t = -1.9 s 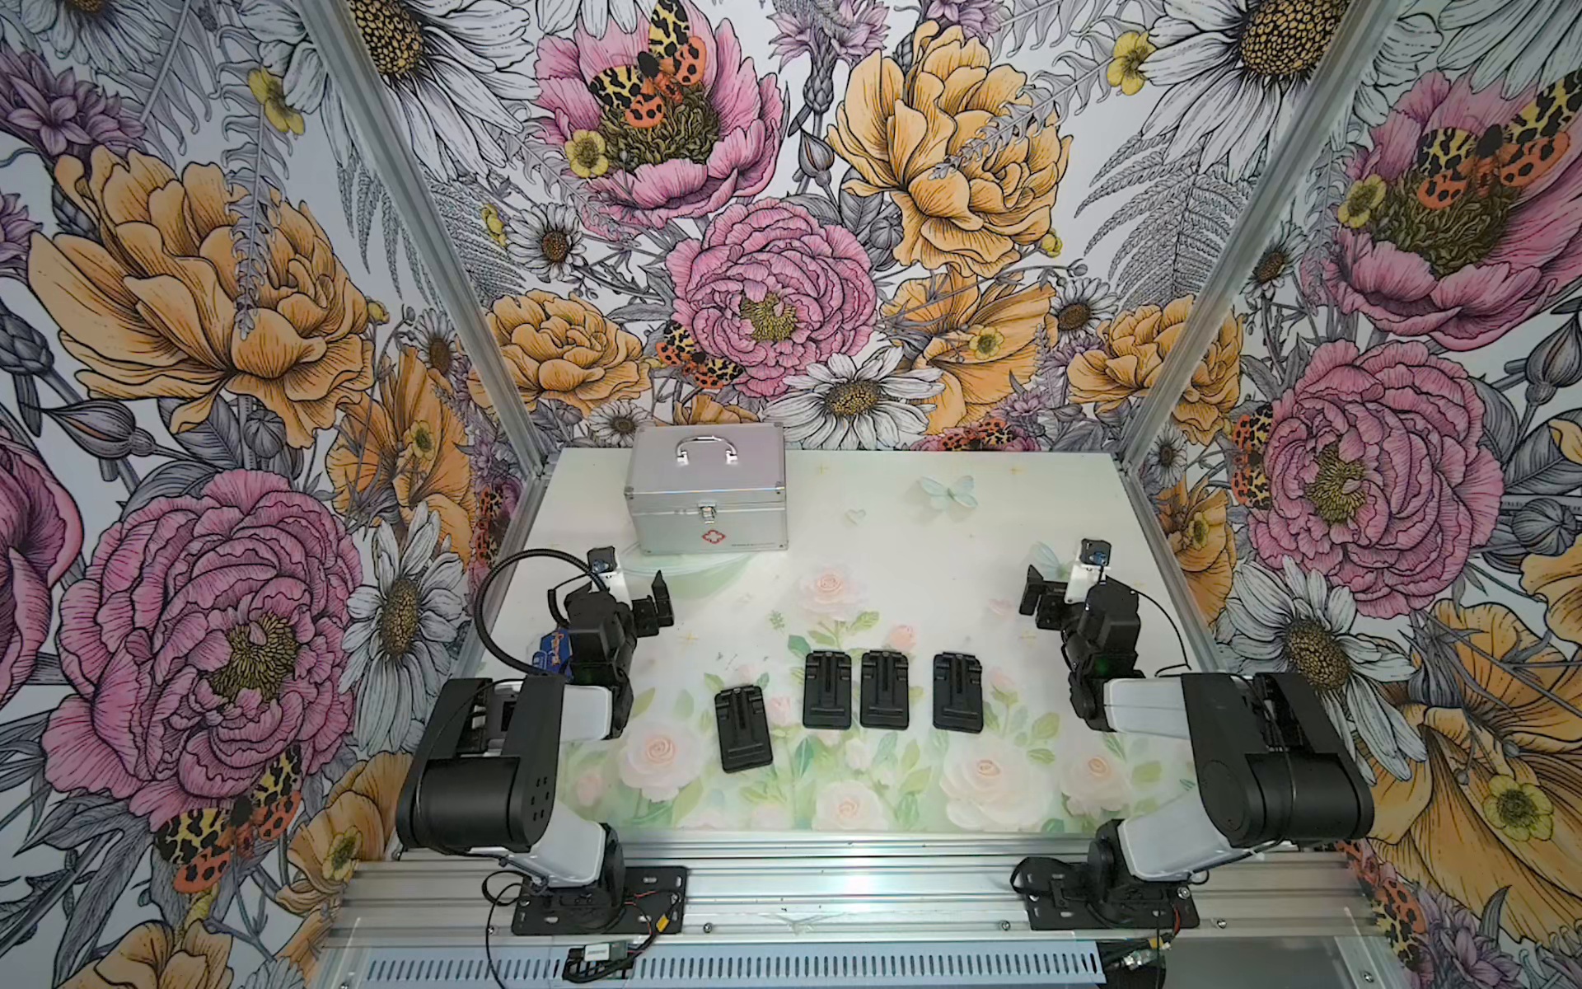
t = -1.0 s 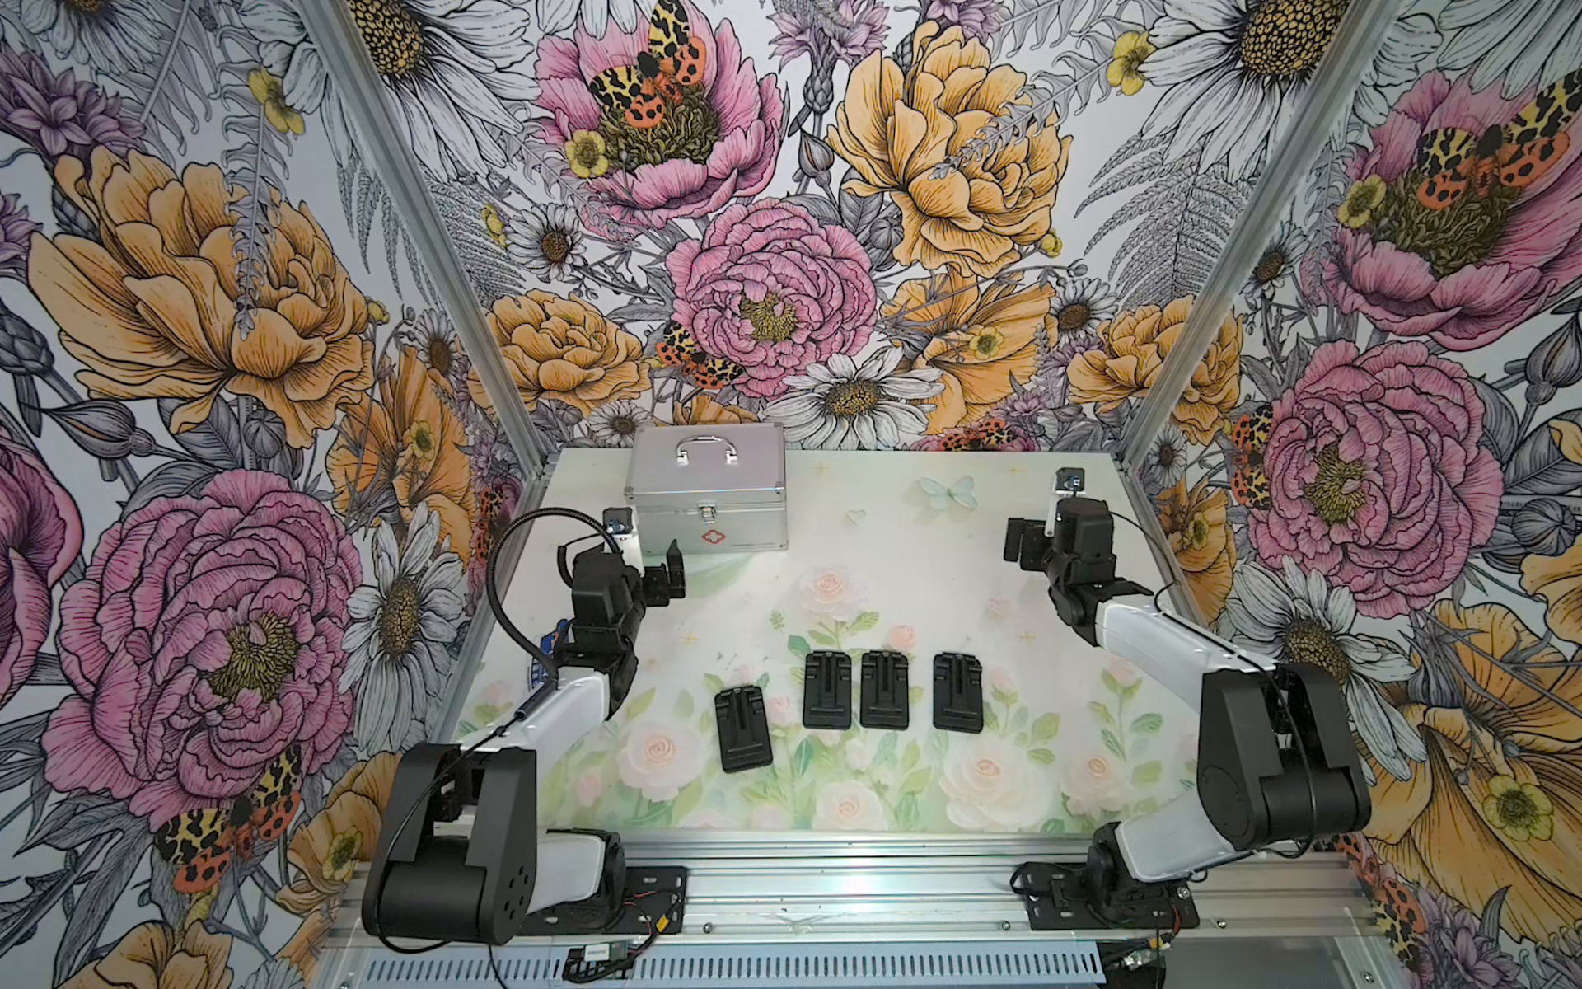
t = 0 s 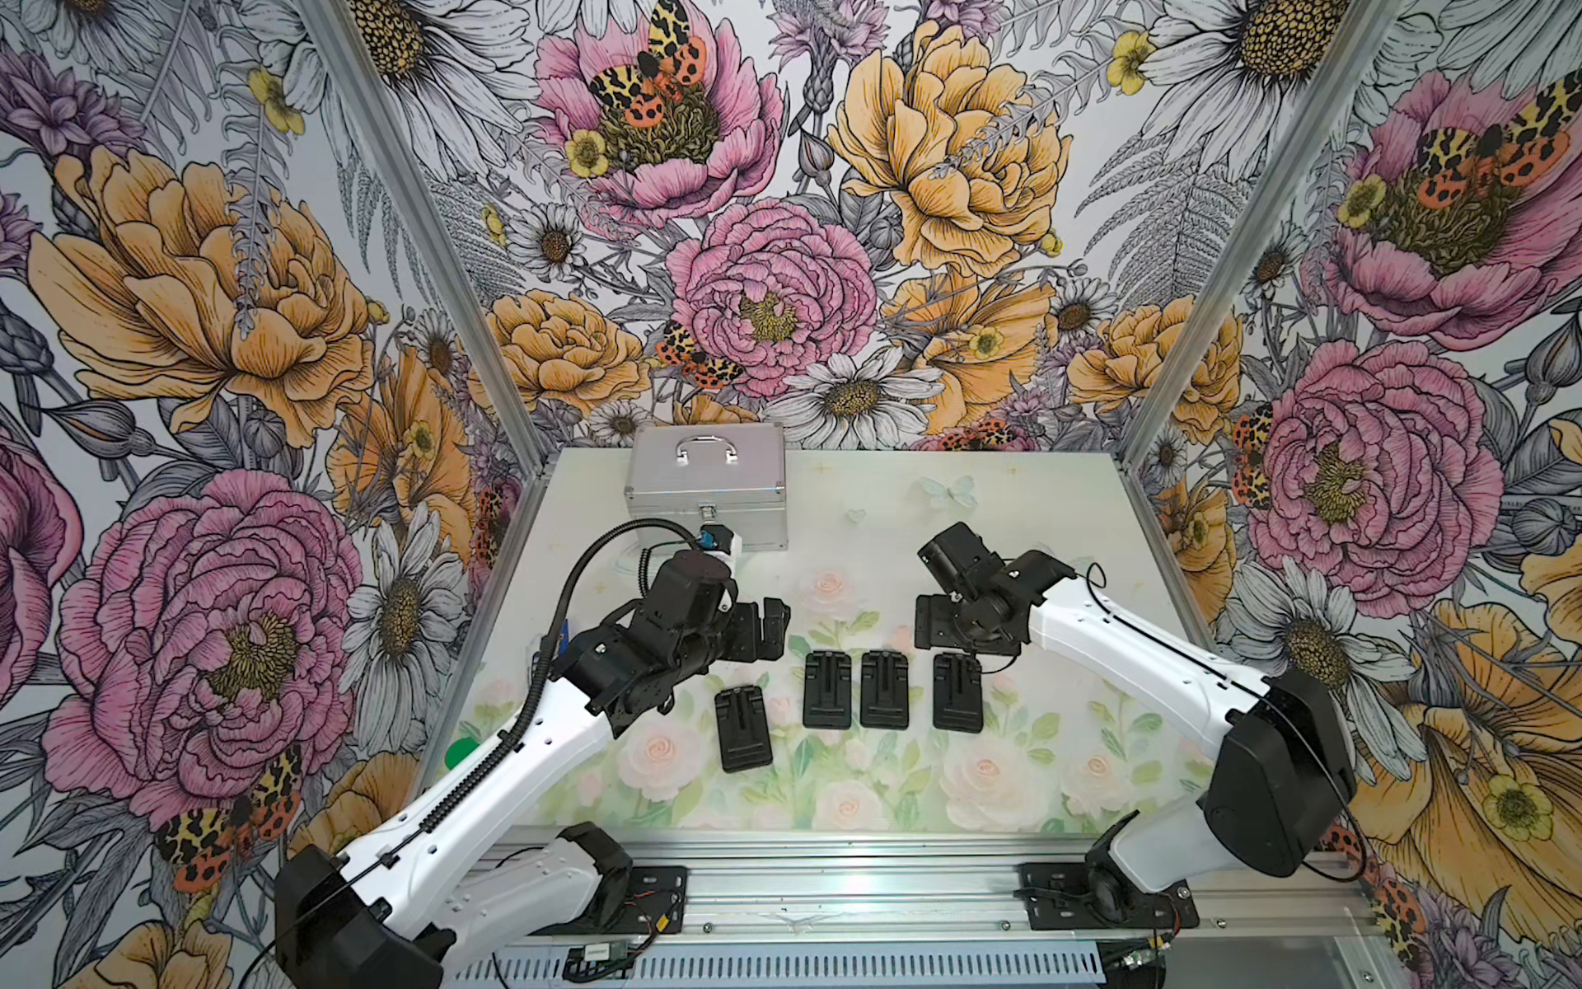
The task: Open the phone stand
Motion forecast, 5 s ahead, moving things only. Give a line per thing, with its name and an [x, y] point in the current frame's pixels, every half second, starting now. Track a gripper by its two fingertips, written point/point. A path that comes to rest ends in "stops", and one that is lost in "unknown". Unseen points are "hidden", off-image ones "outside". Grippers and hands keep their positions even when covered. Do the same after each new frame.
black folding phone stand: [957, 692] [957, 692] [957, 692] [957, 692] [957, 692] [958, 692] [952, 664] [927, 608] [912, 558] [912, 545] [898, 550]
robot's left gripper: [723, 610]/[789, 614] [766, 669]/[833, 673] [778, 670]/[845, 674] [779, 671]/[846, 674] [781, 673]/[848, 675] [779, 673]/[846, 674] [773, 649]/[839, 645] [771, 594]/[825, 573] [836, 604]/[860, 576] [865, 592]/[860, 557] [870, 585]/[862, 552]
robot's right gripper: [926, 631]/[986, 637] [946, 662]/[986, 668] [949, 690]/[978, 693] [951, 695]/[979, 699] [950, 699]/[973, 702] [952, 699]/[970, 701] [949, 674]/[967, 676] [926, 614]/[941, 618] [912, 556]/[919, 566] stops

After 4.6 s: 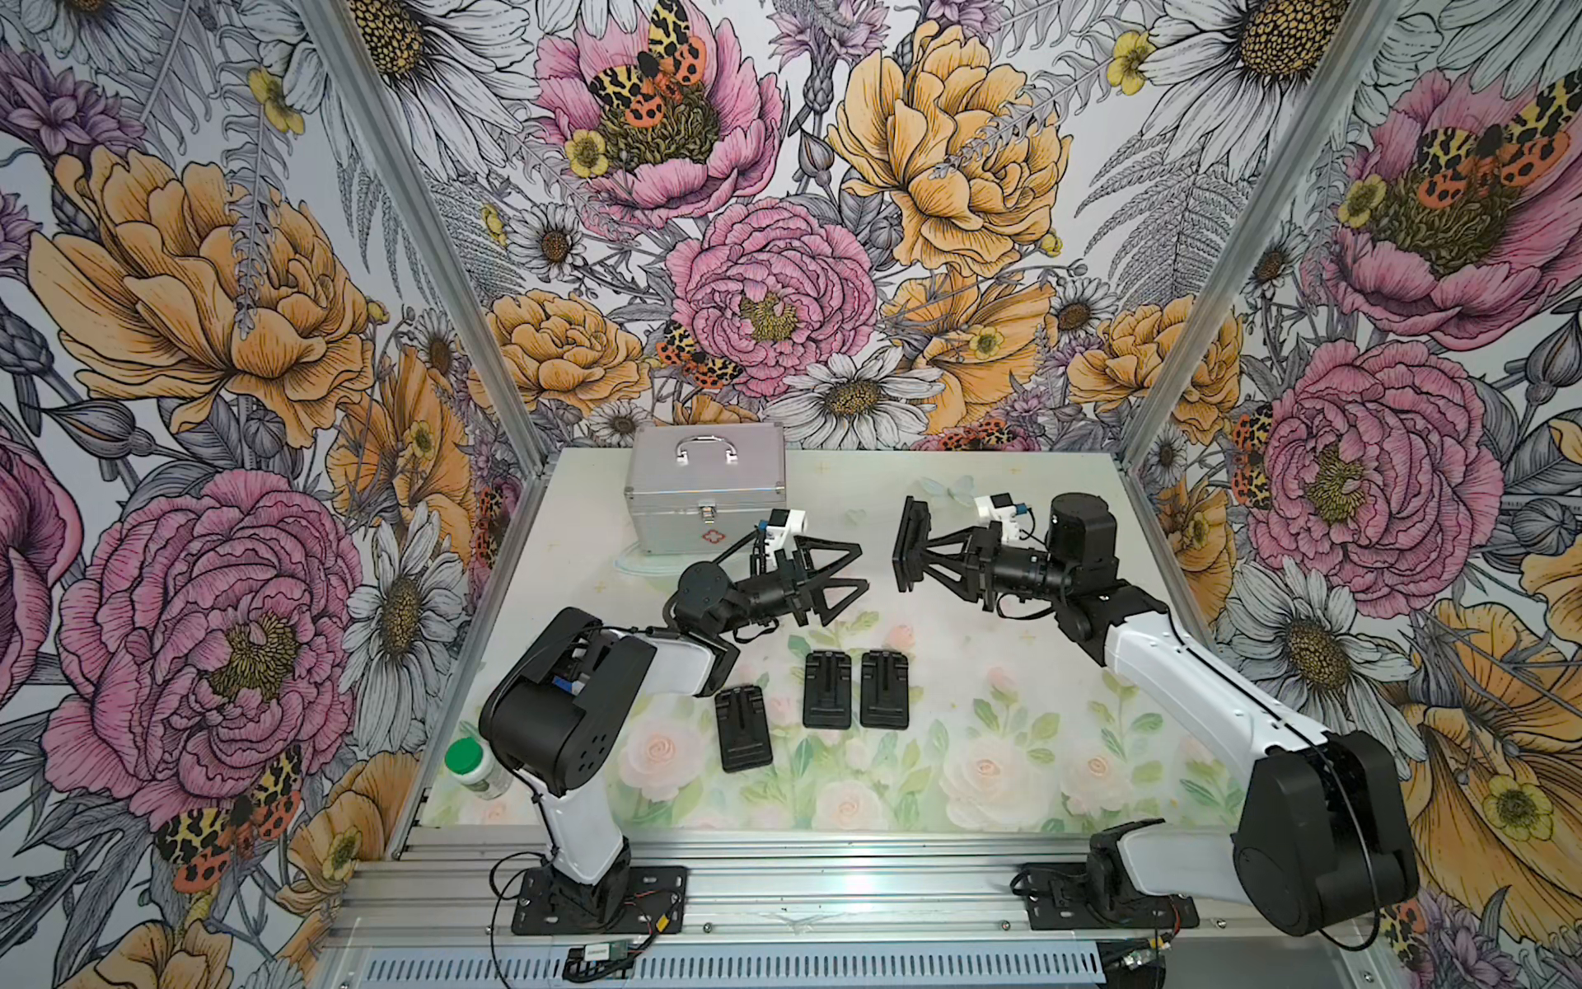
black folding phone stand: [912, 544] [895, 551] [882, 557] [874, 553] [864, 552] [860, 553] [867, 547] [878, 537] [863, 549] stops
robot's left gripper: [868, 585]/[861, 551] [872, 587]/[864, 554] [874, 592]/[869, 559] [875, 594]/[870, 561] [863, 592]/[859, 566] [853, 592]/[848, 566] [849, 592]/[844, 566] [835, 583]/[828, 549] [856, 581]/[850, 547] [857, 582]/[851, 548] [854, 569]/[850, 546]
robot's right gripper: [914, 548]/[916, 561] [900, 557]/[902, 569] [884, 566]/[887, 578] [874, 553]/[877, 565] [868, 556]/[871, 567] [865, 559]/[868, 571] [865, 562]/[868, 573] [879, 545]/[882, 557] [864, 556]/[867, 567] stops

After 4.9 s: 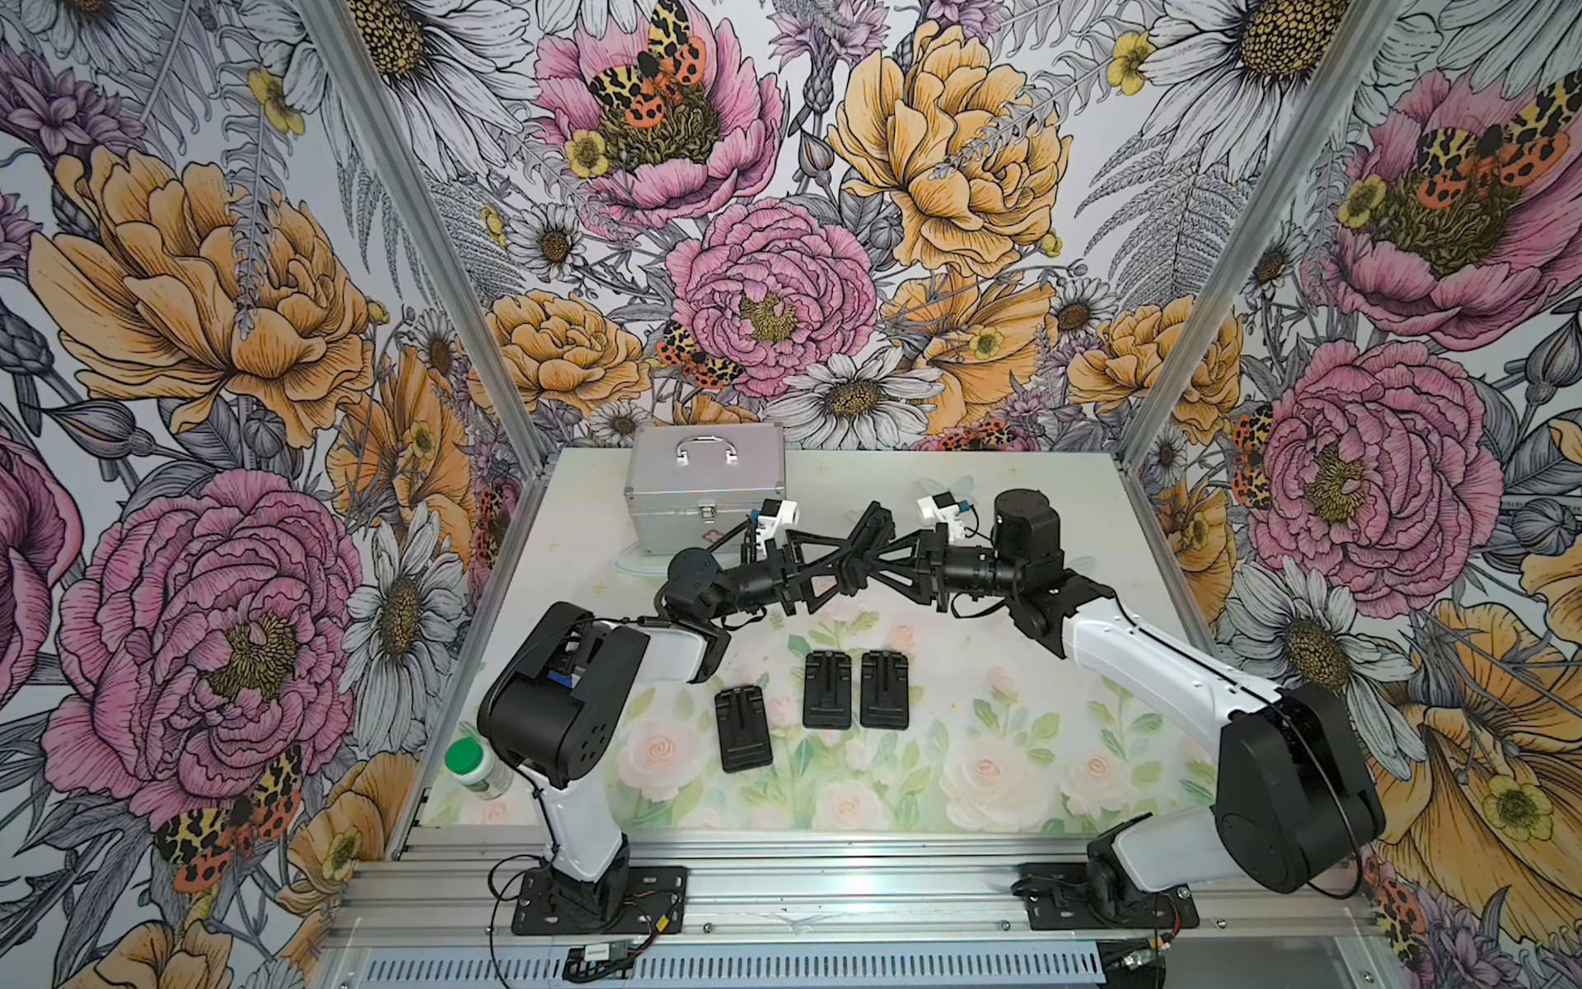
black folding phone stand: [865, 549] [858, 554] [855, 551] [852, 550] [850, 549] [845, 553] [821, 547] [789, 534] stops
robot's left gripper: [855, 574]/[850, 547] [854, 569]/[848, 541] [854, 581]/[848, 546] [855, 579]/[847, 545] [853, 577]/[846, 549] [843, 580]/[837, 553] [822, 578]/[816, 551] [794, 560]/[786, 533] [802, 565]/[805, 540] [794, 577]/[800, 549] [793, 575]/[799, 548]
robot's right gripper: [864, 557]/[867, 569] [858, 564]/[861, 576] [856, 561]/[859, 572] [853, 560]/[856, 571] [851, 560]/[854, 571] [846, 563]/[850, 574] [851, 565]/[854, 576] [858, 547]/[863, 564] [823, 545]/[837, 566] [813, 536]/[826, 555] [806, 534]/[813, 552]

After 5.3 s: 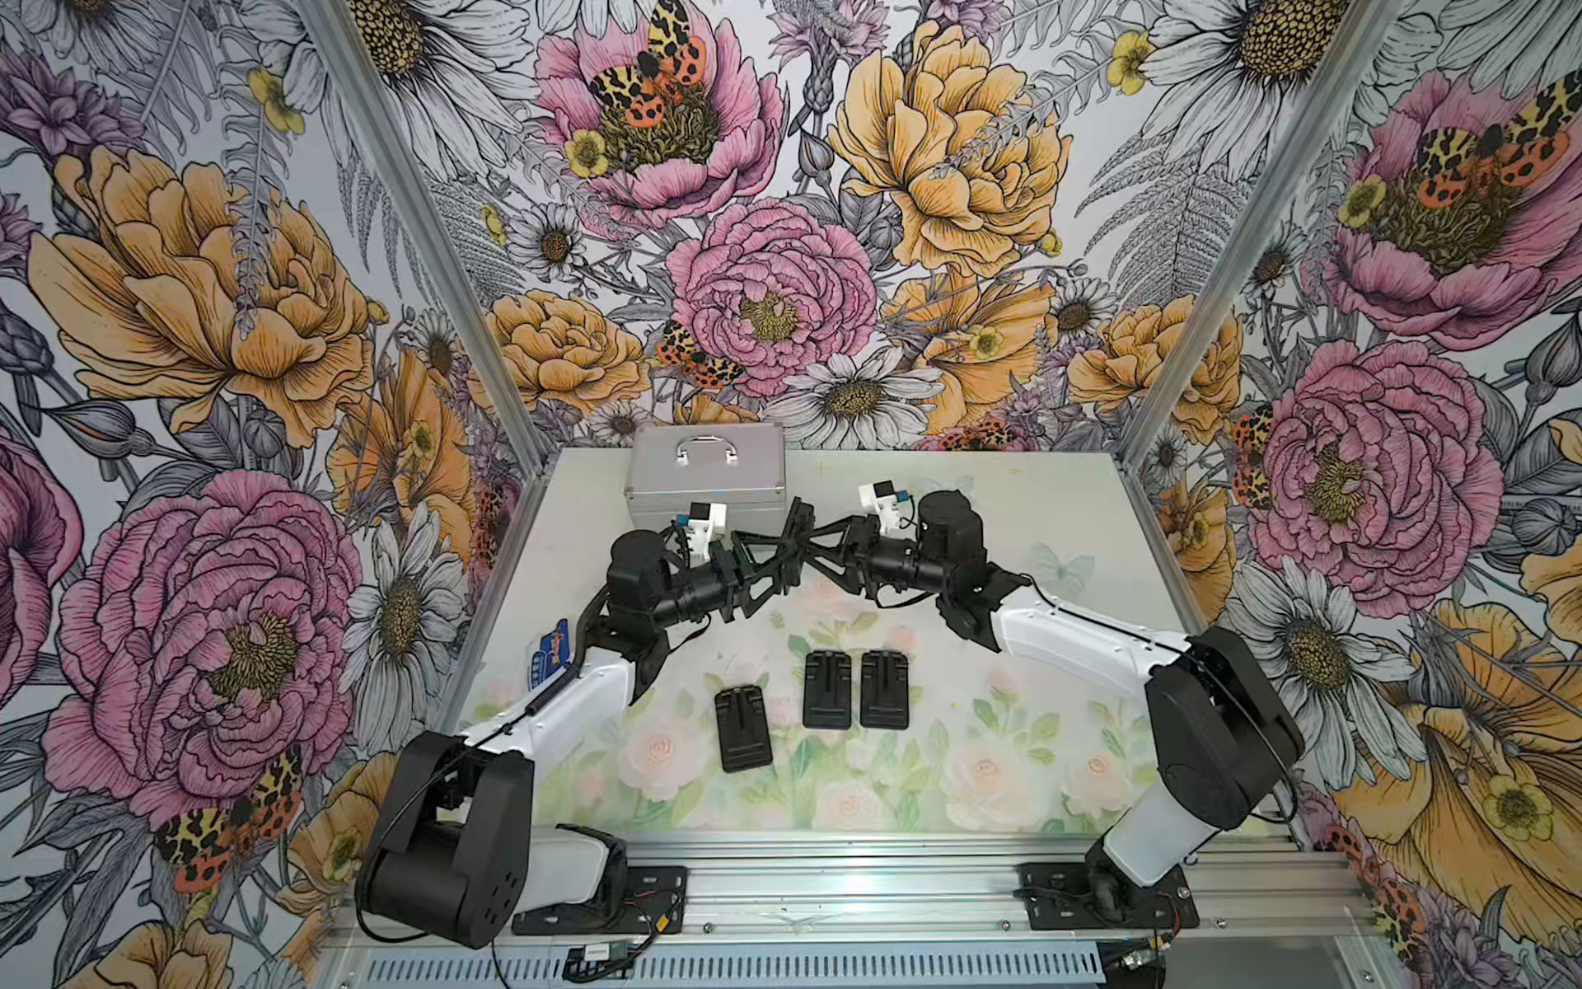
robot's left gripper: [791, 574]/[798, 546] [790, 568]/[797, 539] [801, 575]/[809, 538] [799, 568]/[807, 532] [800, 562]/[805, 534] [795, 562]/[800, 535] [791, 562]/[795, 535] [781, 562]/[784, 535] stops
robot's right gripper: [797, 539]/[803, 556] [791, 541]/[795, 552] [798, 537]/[802, 548] [811, 530]/[814, 541] [811, 533]/[814, 543] [810, 534]/[813, 545] [809, 535]/[812, 546] [818, 542]/[822, 553] [829, 547]/[833, 557] [830, 537]/[837, 556] [839, 495]/[862, 512]

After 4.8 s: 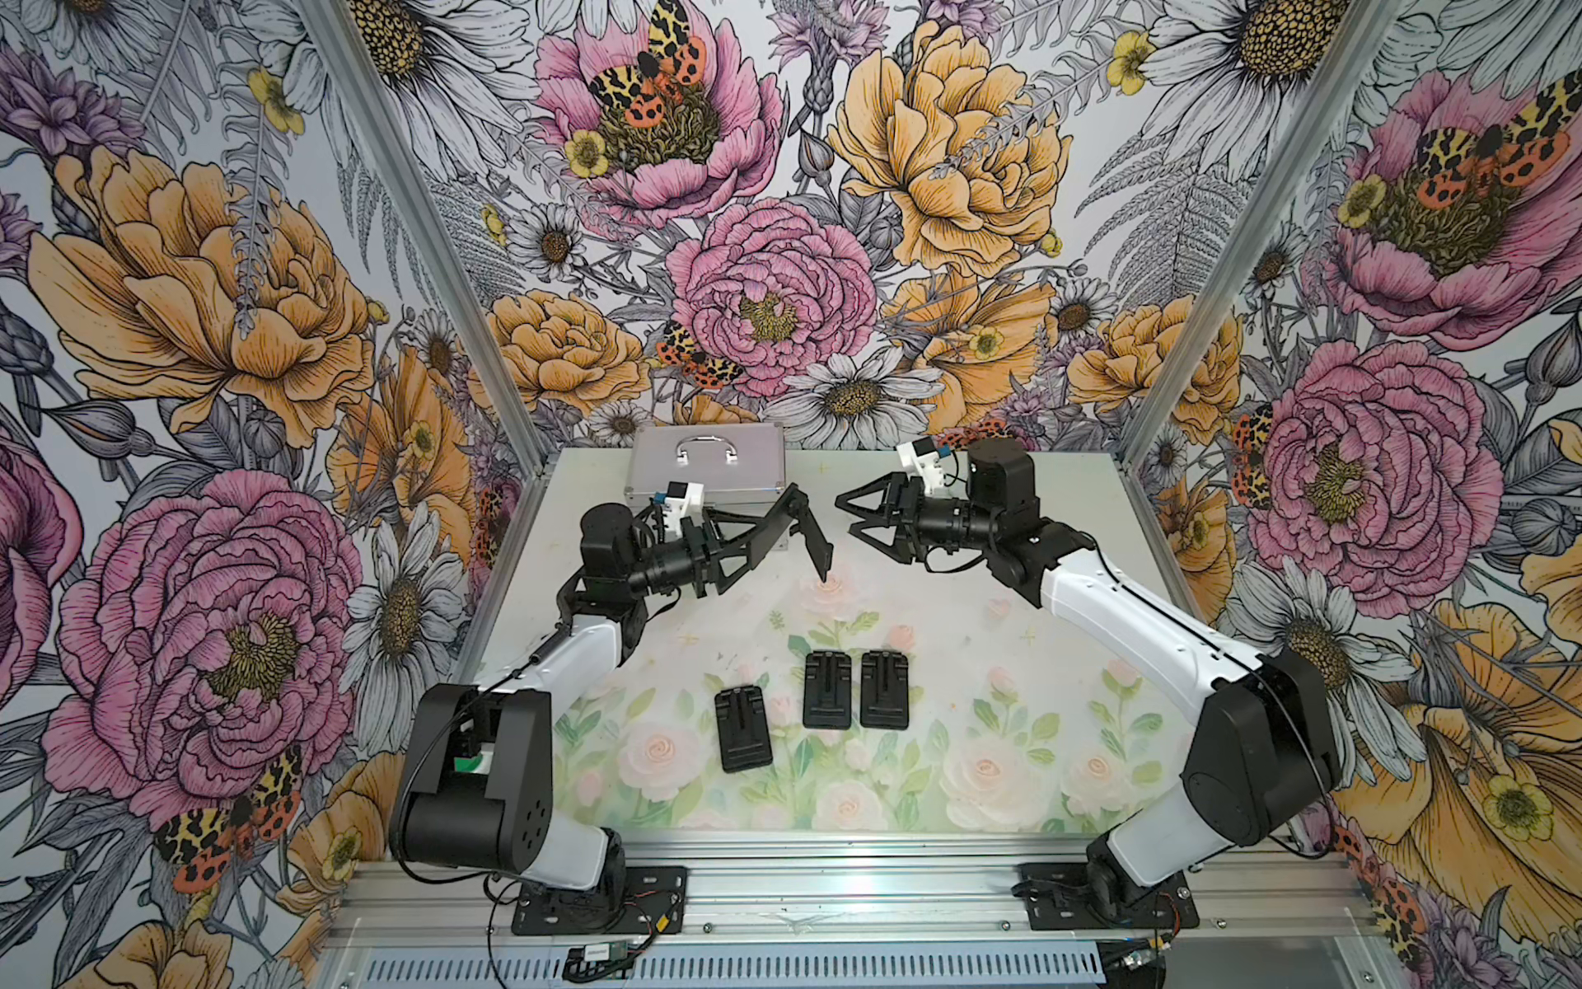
black folding phone stand: [791, 532] [823, 566] [821, 566] [821, 564] [821, 564] [819, 560] [806, 571] [797, 579] [839, 560] [951, 537] [945, 576]
robot's left gripper: [764, 552]/[766, 524] [787, 583]/[797, 555] [784, 583]/[796, 554] [785, 582]/[796, 553] [785, 585]/[797, 555] [781, 578]/[793, 549] [787, 557]/[798, 529] [795, 549]/[806, 523] [767, 533]/[784, 496] [738, 525]/[771, 493] [758, 561]/[797, 531]
robot's right gripper: [837, 502]/[850, 529] [828, 528]/[860, 528] [834, 567]/[863, 561] [827, 568]/[852, 561] [826, 564]/[835, 561] [828, 557]/[831, 556] [814, 564]/[816, 563] [787, 578]/[789, 577] [805, 569]/[807, 568] [945, 516]/[947, 517] [958, 547]/[958, 549]

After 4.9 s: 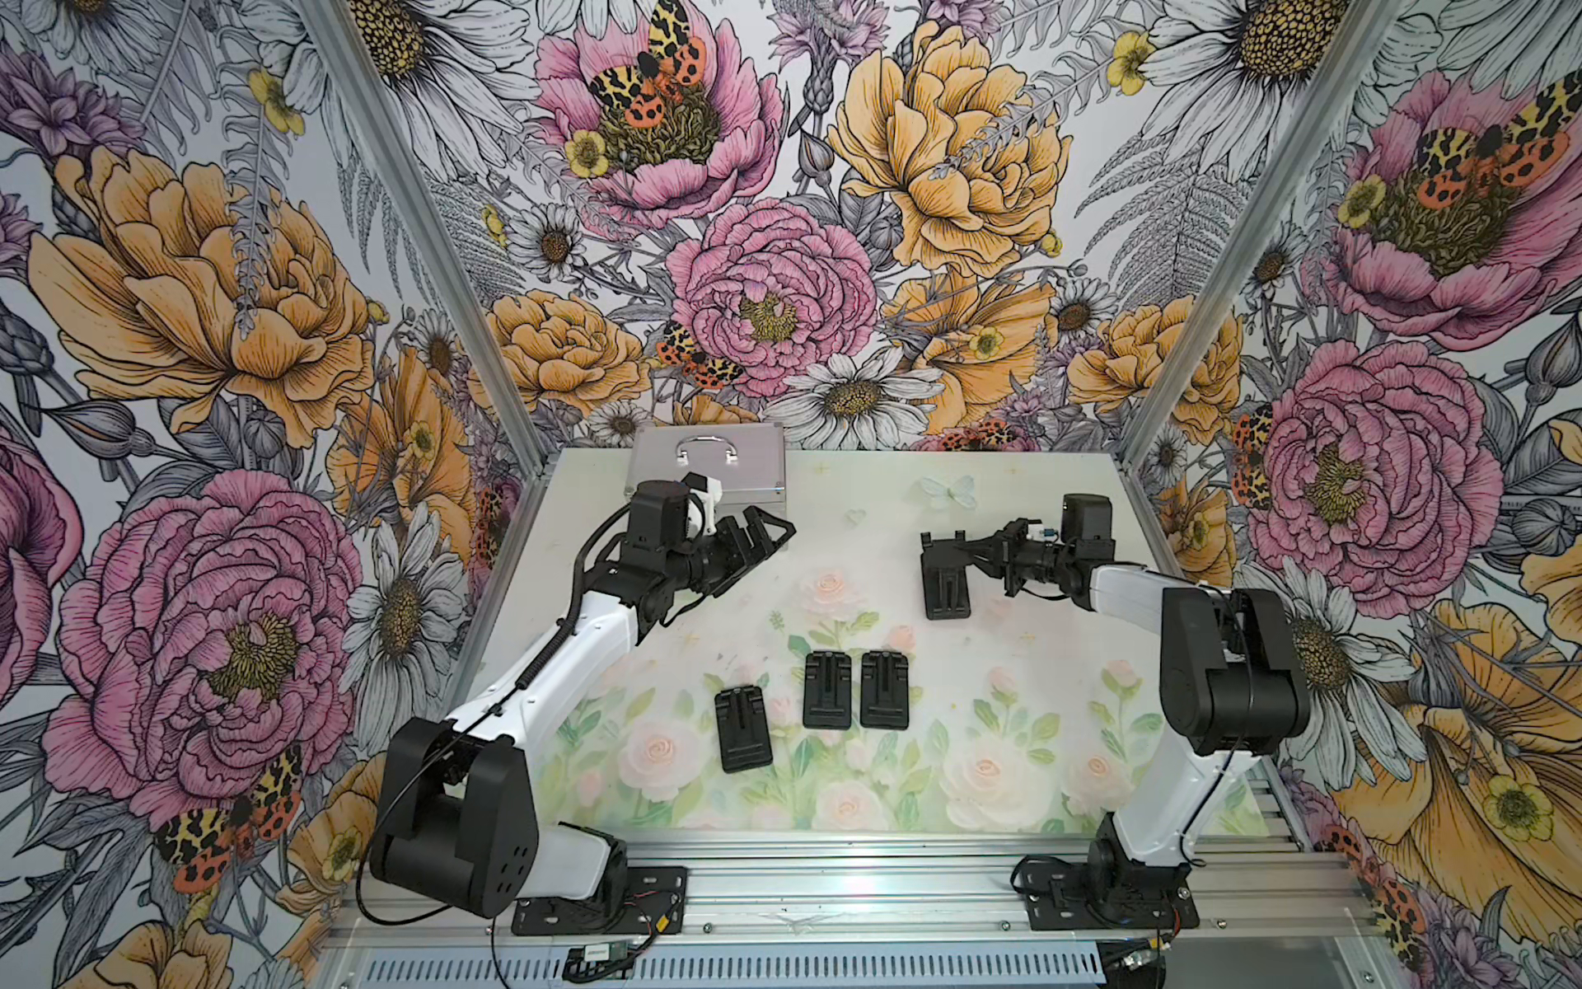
robot's left gripper: [756, 560]/[794, 529] [760, 572]/[799, 541] [759, 576]/[799, 546] [759, 577]/[799, 547] [751, 585]/[792, 557] [735, 622]/[780, 598] [723, 663]/[770, 639] stops
robot's right gripper: [957, 545]/[957, 547] [958, 543]/[958, 545] [959, 540]/[956, 550] [962, 520]/[957, 558] [962, 493]/[985, 532] [866, 593]/[915, 601] [876, 662]/[906, 662] [868, 689]/[895, 689] stops

